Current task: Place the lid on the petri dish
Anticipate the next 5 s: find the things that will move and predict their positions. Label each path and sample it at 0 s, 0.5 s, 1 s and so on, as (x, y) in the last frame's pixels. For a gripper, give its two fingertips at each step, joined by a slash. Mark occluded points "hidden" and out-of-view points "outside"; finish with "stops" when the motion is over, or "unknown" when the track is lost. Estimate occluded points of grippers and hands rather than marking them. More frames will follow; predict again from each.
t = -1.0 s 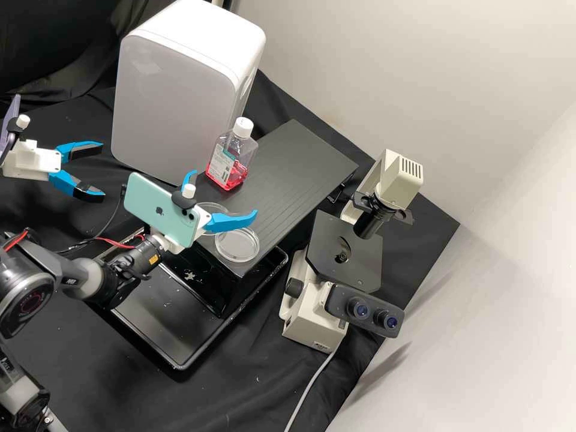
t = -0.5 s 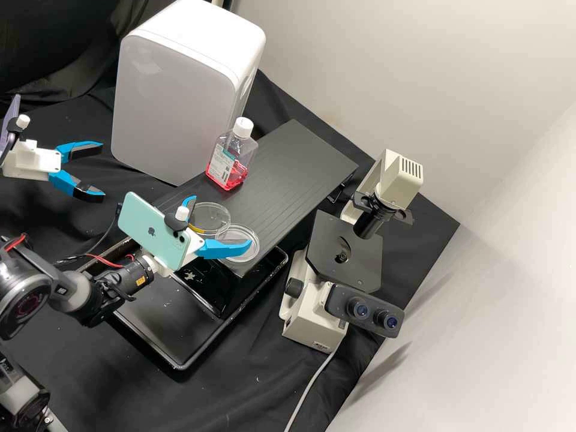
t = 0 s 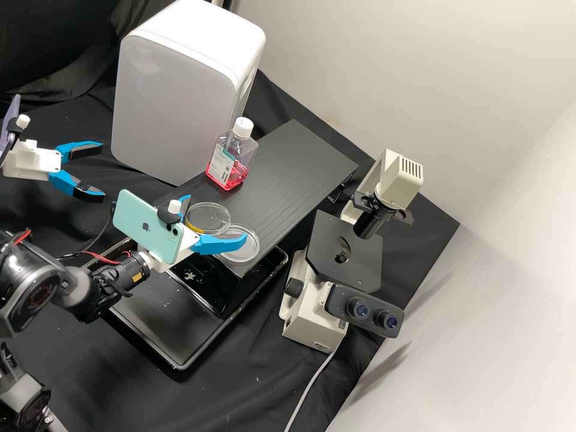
clear petri dish lid with yellow tape: (208, 219) (208, 219) (208, 219) (211, 220) (216, 222) (220, 223) (228, 227) (235, 235) (238, 236) stops
robot's right gripper: (243, 239)/(187, 198) (233, 230)/(195, 203) (233, 230)/(196, 203) (236, 232)/(198, 205) (246, 237)/(210, 205) (256, 253)/(223, 217) (259, 267)/(213, 213) (258, 269)/(212, 216) (257, 272)/(210, 218) (260, 268)/(213, 214) (261, 264)/(215, 211)

